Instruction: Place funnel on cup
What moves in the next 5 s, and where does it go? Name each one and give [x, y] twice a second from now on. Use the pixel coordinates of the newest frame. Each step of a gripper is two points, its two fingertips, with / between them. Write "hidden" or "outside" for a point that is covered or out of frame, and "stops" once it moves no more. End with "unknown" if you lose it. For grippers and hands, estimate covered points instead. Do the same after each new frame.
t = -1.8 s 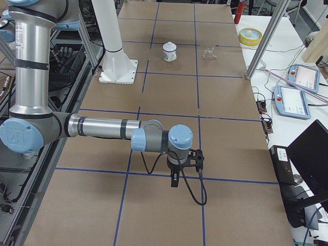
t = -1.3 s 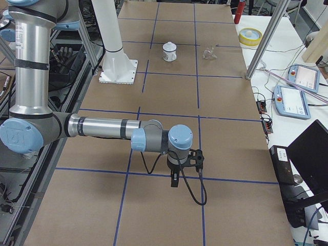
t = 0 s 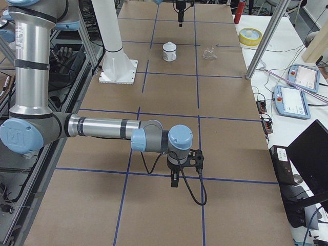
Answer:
white cup lid: [170, 46] [170, 46] [170, 46] [170, 46] [170, 46] [170, 46] [170, 46] [171, 39] [176, 33] [178, 39] [180, 44]
robot's left gripper: [182, 24]/[180, 29] [177, 36]/[175, 42] [174, 44]/[172, 50] [171, 43]/[170, 48] [170, 42]/[169, 48] [170, 43]/[169, 48] [169, 45]/[169, 47] [170, 38]/[169, 40] [176, 31]/[175, 33] [178, 37]/[177, 39] [179, 42]/[179, 44]

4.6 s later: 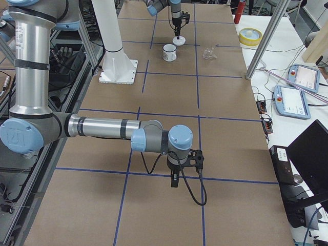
clear funnel: [210, 53] [210, 53] [210, 53] [210, 53] [210, 53] [210, 53] [210, 53] [210, 53] [211, 50] [212, 44] [198, 41]
robot's left gripper: [178, 39]/[178, 41] [180, 43]/[179, 45] [180, 43]/[179, 47] [183, 41]/[183, 47] [192, 43]/[196, 47] [203, 49]/[210, 49] [207, 51]/[214, 52] [210, 53]/[215, 53] [214, 52]/[215, 52] [215, 43]/[215, 43] [203, 31]/[204, 31]

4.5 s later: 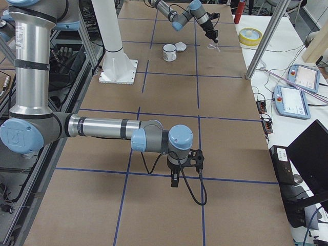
clear funnel: [213, 45] [199, 41] [185, 37] [171, 34] [169, 38] [170, 42] [170, 44] stops
robot's left gripper: [215, 44]/[216, 43] [204, 32]/[205, 32] [189, 28]/[189, 28] [172, 38]/[172, 39] [170, 43]/[170, 44] [171, 47]/[171, 47] [170, 47]/[170, 53] [170, 44]/[171, 52] [183, 31]/[183, 38] [197, 11]/[195, 17] outside/[194, 4]

